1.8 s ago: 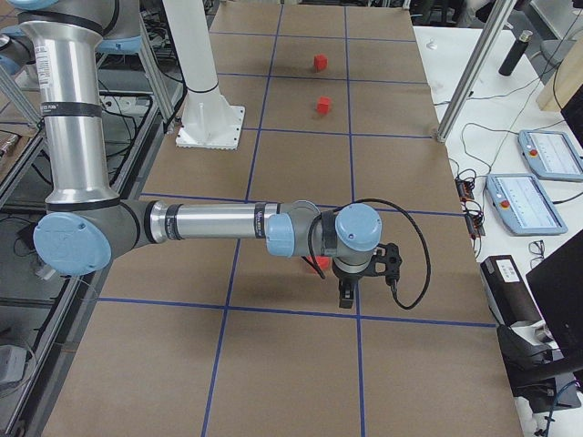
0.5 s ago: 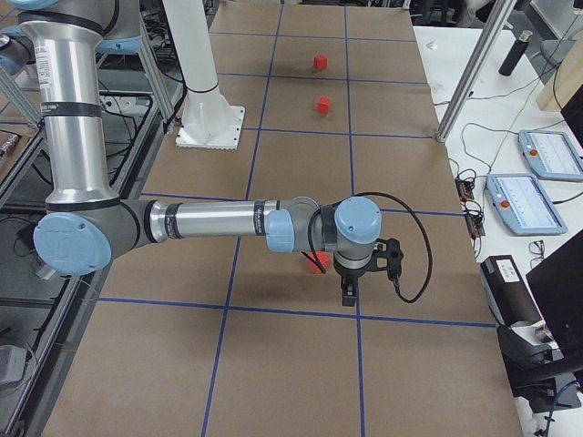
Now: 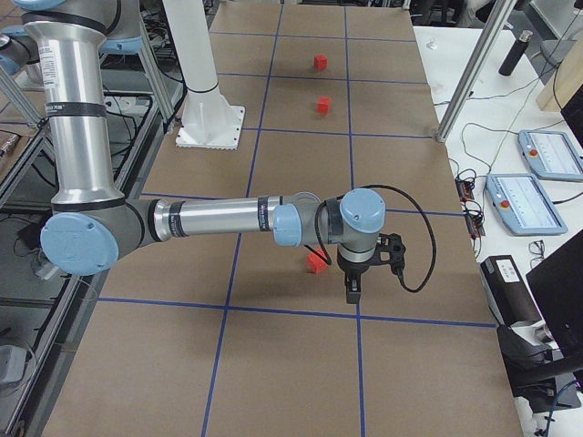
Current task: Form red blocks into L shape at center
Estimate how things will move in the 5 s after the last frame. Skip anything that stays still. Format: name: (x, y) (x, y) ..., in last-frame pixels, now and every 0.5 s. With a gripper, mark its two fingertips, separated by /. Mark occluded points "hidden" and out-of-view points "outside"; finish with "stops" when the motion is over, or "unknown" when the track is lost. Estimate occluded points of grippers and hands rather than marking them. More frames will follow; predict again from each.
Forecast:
red cube: (323, 106) (323, 106) (323, 106) (323, 106) (323, 106) (323, 106) (323, 106) (323, 106) (326, 102) (337, 112) (344, 120)
robot's left gripper: outside/(338, 5) (338, 29)/(336, 34) (327, 65)/(327, 75) (319, 93)/(318, 103) (326, 90)/(324, 101) (327, 92)/(324, 104) (327, 95)/(324, 107) (324, 100)/(322, 111) (326, 101)/(325, 108) (337, 106)/(338, 114) (344, 118)/(345, 125)
robot's right gripper: (349, 265)/(351, 297) (350, 260)/(350, 292) (348, 255)/(348, 285) (350, 250)/(350, 279) (352, 245)/(353, 275) stops

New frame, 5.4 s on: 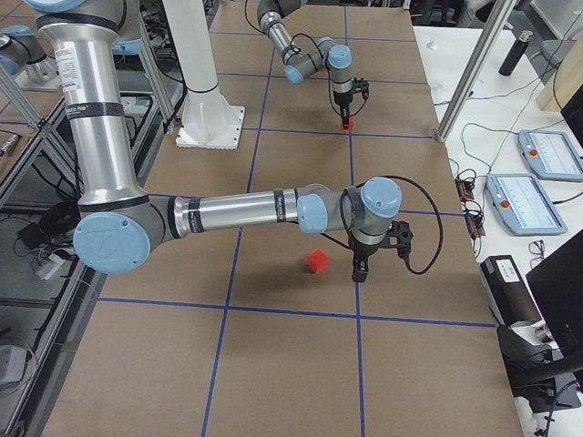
robot's left gripper: (345, 121)/(346, 129) (343, 123)/(343, 131) (341, 125)/(341, 133) (341, 125)/(341, 133) (340, 123)/(340, 134) (345, 118)/(345, 130) (354, 107)/(355, 118) (355, 99)/(357, 110) stops
robot's right gripper: (356, 247)/(356, 276) (356, 248)/(356, 277) (356, 248)/(356, 278) (356, 248)/(356, 278) (357, 249)/(356, 278) (358, 248)/(358, 277) (350, 246)/(354, 274) (327, 236)/(336, 261) (318, 239)/(329, 262) (313, 243)/(325, 264) (311, 250)/(325, 270)

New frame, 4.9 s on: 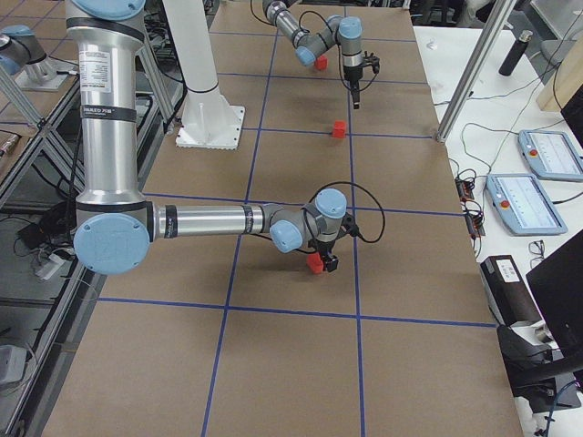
red cube: (317, 261) (317, 262) (317, 263) (317, 264) (318, 264) (326, 255) (344, 232) (356, 205) (348, 162) (340, 120) (310, 109)
robot's left gripper: (354, 98)/(356, 109) (354, 98)/(356, 109) (354, 98)/(356, 109) (354, 98)/(356, 109) (354, 98)/(356, 109) (354, 98)/(356, 109) (355, 97)/(357, 108) (360, 92)/(361, 103) (369, 78)/(369, 89) (371, 68)/(370, 78) (369, 63)/(368, 72)
robot's right gripper: (311, 249)/(325, 269) (312, 252)/(323, 269) (310, 255)/(321, 270) (312, 253)/(324, 268) (311, 257)/(322, 272) (311, 259)/(320, 272) (323, 241)/(331, 256) (354, 197)/(359, 212) (359, 139)/(360, 152) (324, 110)/(324, 120) (305, 104)/(303, 114)

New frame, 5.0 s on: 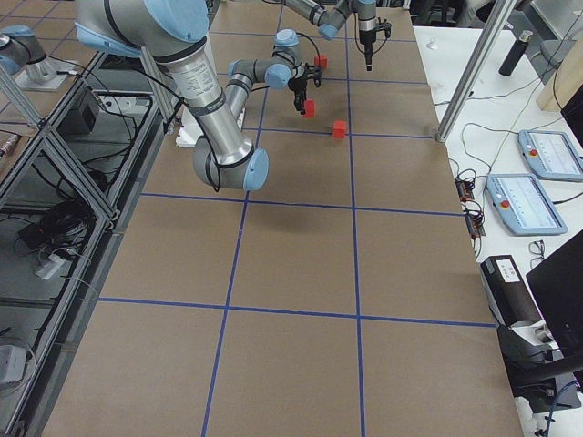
red cube: (308, 108) (313, 117) (318, 121) (323, 122) (328, 124) (330, 125) stops
robot's right gripper: (305, 104)/(303, 114) (309, 113)/(307, 121) (317, 116)/(316, 125) (324, 118)/(322, 126) (325, 119)/(324, 127) (326, 120)/(325, 128) stops

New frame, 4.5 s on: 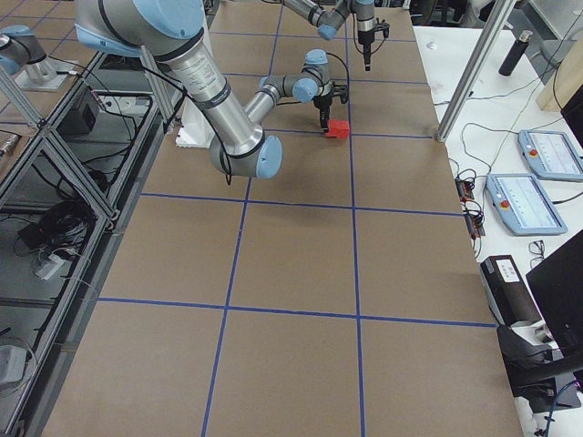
robot's left gripper: (367, 62)/(367, 71) (367, 62)/(367, 71) (367, 62)/(367, 71) (367, 62)/(367, 71) (367, 62)/(367, 71) (367, 62)/(367, 71) (367, 62)/(367, 71) (367, 61)/(367, 70) (357, 50)/(356, 58) (337, 38)/(334, 46) (328, 31)/(330, 40)
robot's right gripper: (327, 124)/(327, 132) (327, 124)/(327, 132) (327, 124)/(327, 132) (327, 125)/(327, 133) (327, 125)/(327, 133) (327, 124)/(327, 133) (327, 121)/(327, 133) (332, 115)/(331, 129) (342, 109)/(340, 124) (353, 115)/(351, 130) (361, 127)/(361, 143)

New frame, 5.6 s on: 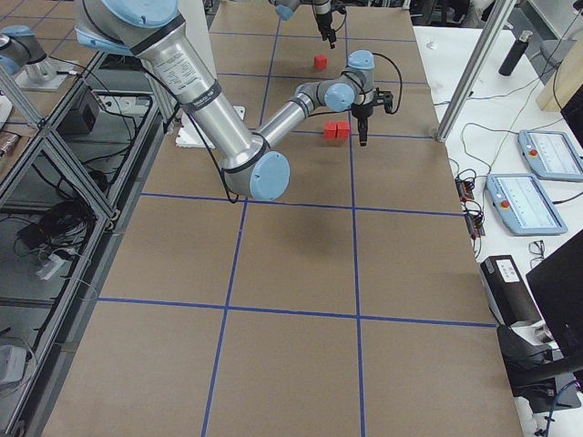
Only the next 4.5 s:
robot's left gripper: (324, 41)/(332, 49) (321, 50)/(329, 58) (320, 52)/(328, 61) (321, 56)/(328, 65) (320, 56)/(327, 65) (320, 57)/(326, 64) (320, 55)/(324, 60) (330, 60)/(336, 65) (353, 81)/(363, 85) (356, 92)/(367, 94)

